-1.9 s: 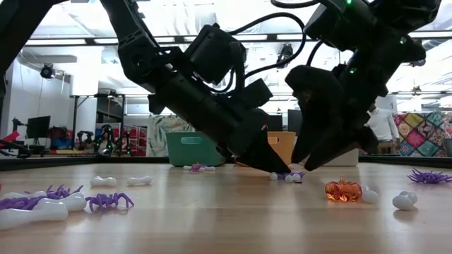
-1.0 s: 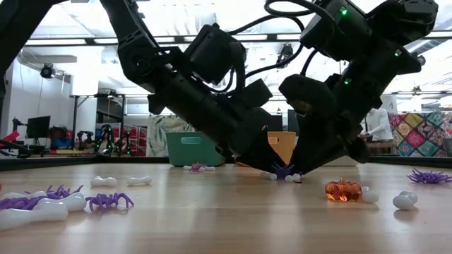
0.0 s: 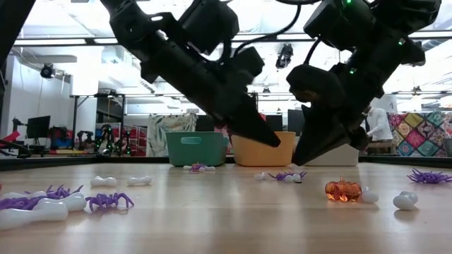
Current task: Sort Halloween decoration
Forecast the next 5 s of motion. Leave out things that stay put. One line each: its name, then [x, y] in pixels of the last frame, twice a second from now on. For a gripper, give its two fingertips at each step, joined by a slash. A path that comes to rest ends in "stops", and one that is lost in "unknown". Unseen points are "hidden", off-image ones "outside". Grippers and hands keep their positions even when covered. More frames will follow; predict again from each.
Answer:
robot's left gripper: [275, 142]/[276, 142] [288, 159]/[289, 159] [287, 175]/[289, 175] [286, 177]/[288, 177] [287, 176]/[289, 177] [284, 167]/[285, 167] [250, 93]/[251, 93] [215, 85]/[215, 85] [214, 84]/[215, 83] [211, 90]/[212, 90] [201, 104]/[202, 103]
robot's right gripper: [297, 163]/[297, 163] [321, 165]/[322, 166] [307, 170]/[318, 177] [306, 167]/[308, 168] [300, 181]/[300, 179] [298, 172]/[298, 172] [289, 101]/[289, 102] [305, 115]/[305, 115] [311, 135]/[312, 135] [304, 126]/[310, 126] [293, 96]/[298, 98]

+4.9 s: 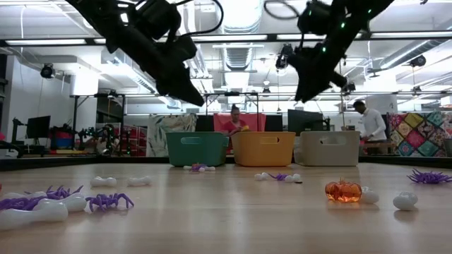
robot's left gripper: [202, 104]/[202, 103] [197, 115]/[198, 113] [188, 125]/[191, 120] [205, 153]/[209, 153] [201, 160]/[205, 161] [196, 164]/[200, 166] [198, 164]/[199, 165] [200, 164]/[201, 164] [204, 141]/[205, 140] [192, 100]/[192, 98] [184, 74]/[184, 72]
robot's right gripper: [296, 101]/[301, 102] [291, 91]/[296, 92] [293, 93]/[298, 95] [291, 93]/[296, 95] [293, 99]/[298, 101] [293, 99]/[298, 101] [293, 99]/[298, 101] [284, 95]/[289, 98] [255, 101]/[258, 104] [225, 124]/[228, 125] [211, 141]/[214, 141]

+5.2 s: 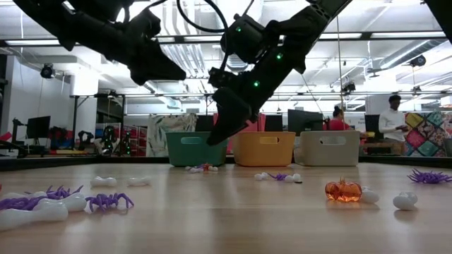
robot's right gripper: [210, 142]/[215, 141] [205, 138]/[212, 137] [201, 157]/[209, 155] [203, 167]/[211, 165] [203, 170]/[211, 167] [203, 170]/[211, 168] [204, 170]/[212, 168] [204, 170]/[212, 168] [204, 169]/[211, 168] [205, 167]/[207, 167] [208, 156]/[210, 156]

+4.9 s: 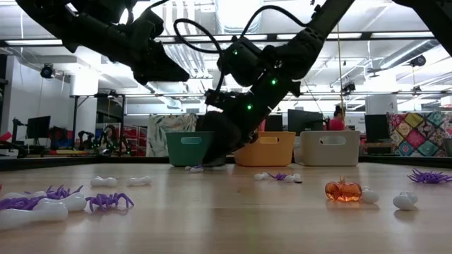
white toy bone: [105, 180] [105, 180] [105, 180] [105, 180] [105, 180] [105, 180] [105, 180] [105, 180] [111, 179] [117, 179] [122, 179]
robot's left gripper: [187, 79]/[188, 77] [187, 79]/[187, 78] [187, 78]/[188, 77] [189, 76]/[189, 74] [189, 76]/[189, 74] [181, 71]/[180, 66] [146, 93]/[139, 87] [124, 168]/[112, 167] [119, 176]/[107, 175] [121, 184]/[112, 185] [132, 177]/[124, 180]
robot's right gripper: [207, 160]/[209, 159] [214, 136]/[215, 136] [247, 115]/[248, 115] [264, 134]/[265, 134] [260, 130]/[265, 131] [256, 104]/[260, 106] [274, 90]/[275, 93] [280, 87]/[280, 91] stops

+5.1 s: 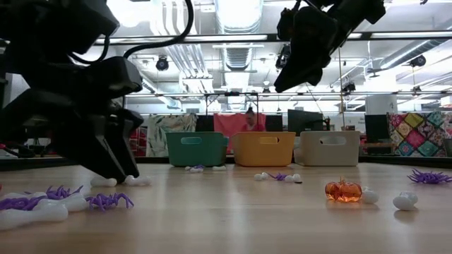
robot's left gripper: [133, 177]/[122, 181] [136, 178]/[120, 184] [131, 185]/[129, 186] [141, 157]/[141, 157] [175, 100]/[175, 100] [194, 103]/[194, 103] [192, 133]/[192, 133] [198, 142]/[198, 142] [199, 142]/[198, 142] [210, 109]/[210, 108] [228, 83]/[227, 81]
robot's right gripper: [277, 86]/[277, 90] [275, 87]/[276, 90] [275, 87]/[276, 90] [275, 87]/[276, 90] [275, 87]/[276, 90] [276, 88]/[276, 91] [276, 88]/[277, 91] [282, 98]/[283, 101] [282, 98]/[283, 101] [280, 96]/[282, 100] [287, 96]/[288, 100]

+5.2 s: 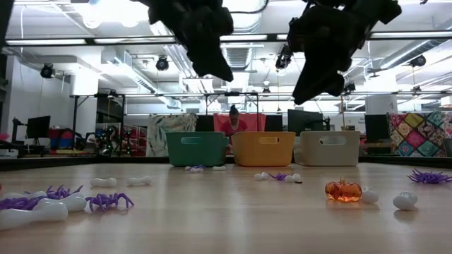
robot's left gripper: [230, 78]/[230, 76] [230, 77]/[230, 75] [262, 90]/[262, 87] [261, 122]/[262, 121] [266, 142]/[267, 141] [270, 142]/[271, 141] [276, 162]/[278, 162] [278, 173]/[280, 173] [276, 168]/[277, 168] [271, 167]/[273, 167] [267, 172]/[268, 172]
robot's right gripper: [296, 97]/[297, 102] [308, 89]/[310, 96] [316, 112]/[319, 118] [326, 156]/[328, 158] [319, 152]/[322, 155] [297, 151]/[301, 155] [291, 151]/[295, 155] [291, 155]/[295, 158] [292, 164]/[296, 167] [294, 162]/[298, 166] [291, 169]/[296, 172]

